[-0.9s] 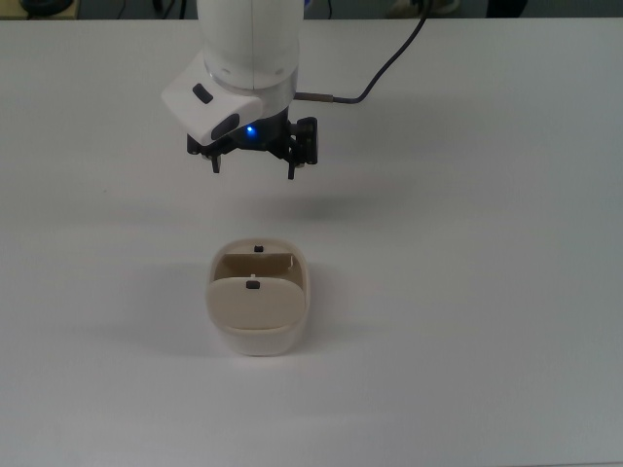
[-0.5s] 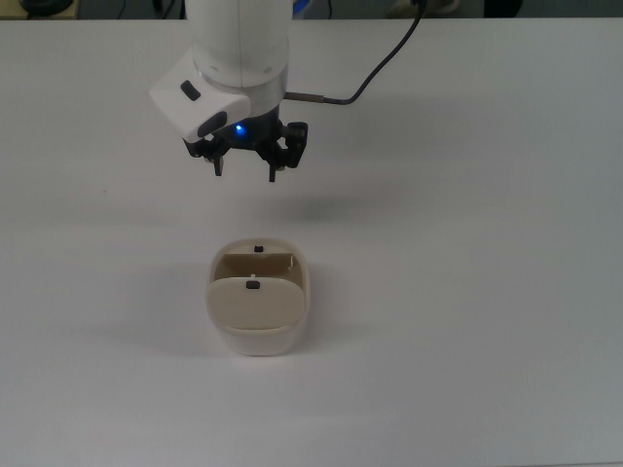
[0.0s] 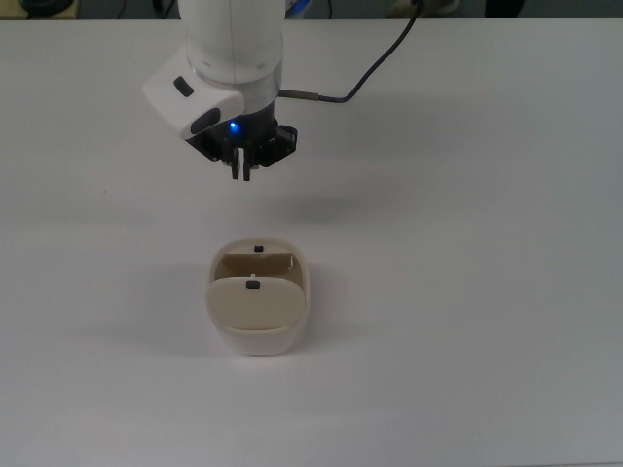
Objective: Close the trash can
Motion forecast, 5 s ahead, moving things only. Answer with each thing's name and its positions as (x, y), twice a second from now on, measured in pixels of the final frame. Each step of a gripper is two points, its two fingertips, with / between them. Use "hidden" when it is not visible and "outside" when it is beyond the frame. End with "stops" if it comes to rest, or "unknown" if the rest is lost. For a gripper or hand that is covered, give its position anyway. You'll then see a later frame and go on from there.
beige trash can lid: (256, 304) (256, 304) (256, 304) (256, 299) (257, 287) (257, 283) stops
gripper: (238, 175)/(249, 176) (250, 186)/(251, 187) (251, 258)/(252, 258) (251, 304)/(251, 304) (240, 283)/(241, 283) (235, 264)/(235, 265) (235, 265)/(236, 265) (235, 265)/(236, 265) (232, 263)/(235, 263) (216, 235)/(233, 239) (203, 185)/(258, 191)

